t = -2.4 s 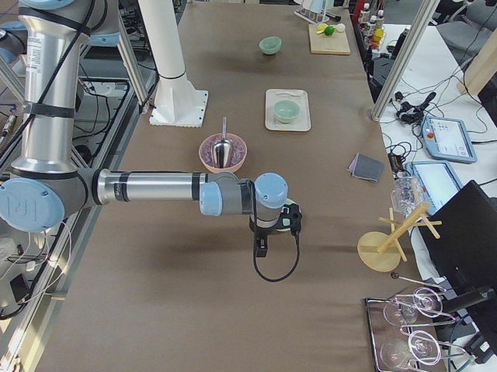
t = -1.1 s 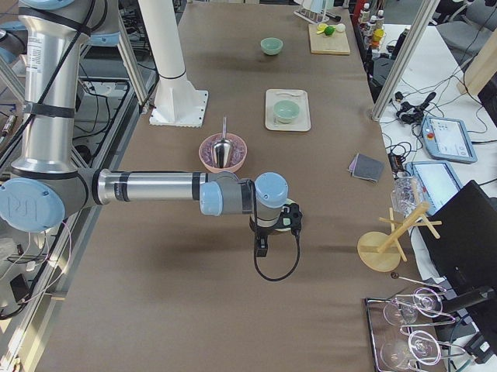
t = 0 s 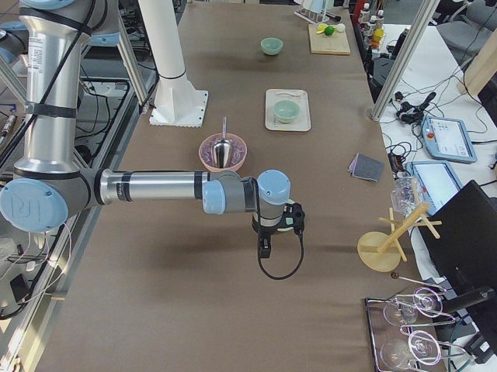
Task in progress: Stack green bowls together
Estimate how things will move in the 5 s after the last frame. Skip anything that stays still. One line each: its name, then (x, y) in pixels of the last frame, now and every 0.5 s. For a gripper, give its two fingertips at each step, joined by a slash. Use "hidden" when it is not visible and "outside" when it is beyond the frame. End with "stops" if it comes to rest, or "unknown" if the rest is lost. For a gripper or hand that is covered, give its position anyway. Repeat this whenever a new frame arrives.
green bowl: (280, 217) (280, 217) (280, 217) (280, 217) (284, 213) (287, 186) (287, 151) (287, 116) (285, 107) stops
robot's left gripper: outside outside outside outside outside (267, 7)/(266, 12) (267, 25)/(267, 30) (268, 35)/(268, 39) (269, 38)/(270, 41) stops
robot's right gripper: (261, 227)/(263, 253) (272, 226)/(277, 250) (284, 216)/(288, 238) (288, 217)/(291, 237) (288, 226)/(289, 228) (291, 198)/(291, 199) (285, 148)/(285, 149) (279, 123)/(279, 124) (275, 113)/(275, 114) (274, 110)/(274, 111) (281, 112)/(281, 112)

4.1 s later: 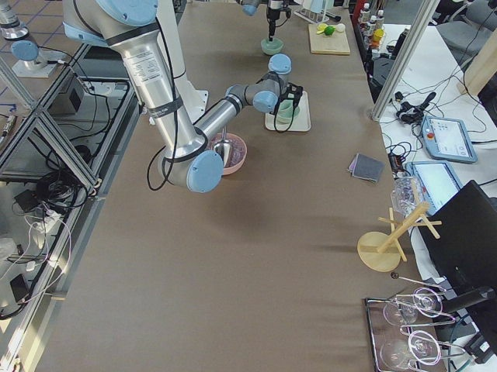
green bowl: (271, 46) (272, 46) (273, 46) (274, 48) (277, 56) (280, 73) (282, 89) (284, 102) (285, 104) stops
robot's left gripper: (270, 38)/(270, 41) (271, 41)/(271, 41) (272, 41)/(272, 41) (272, 42)/(272, 42) (275, 53)/(275, 53) (275, 76)/(275, 77) (276, 94)/(277, 94) (278, 96)/(279, 96) (285, 94)/(285, 94) (284, 92)/(288, 95) (279, 61)/(284, 66)
robot's right gripper: (275, 112)/(274, 113) (275, 110)/(275, 111) (282, 111)/(281, 112) (285, 109)/(284, 110) (287, 101)/(281, 114) (291, 130)/(284, 149) (284, 156)/(280, 178) (284, 160)/(279, 182) (283, 160)/(279, 182) (284, 160)/(279, 182) (284, 164)/(280, 186)

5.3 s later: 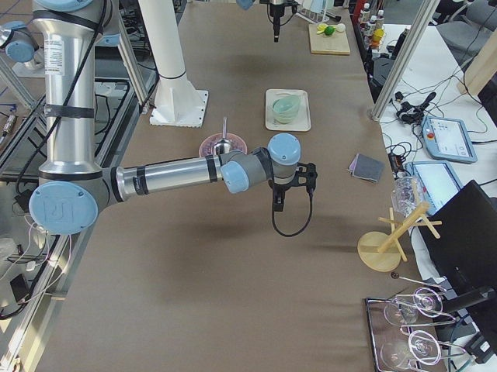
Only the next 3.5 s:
robot's left gripper: (276, 36)/(276, 43) (271, 4)/(265, 12) outside/(258, 0) stops
robot's right gripper: (279, 183)/(278, 206) (272, 209)/(276, 234) (266, 217)/(269, 242) (258, 223)/(261, 249) (257, 225)/(260, 251) stops

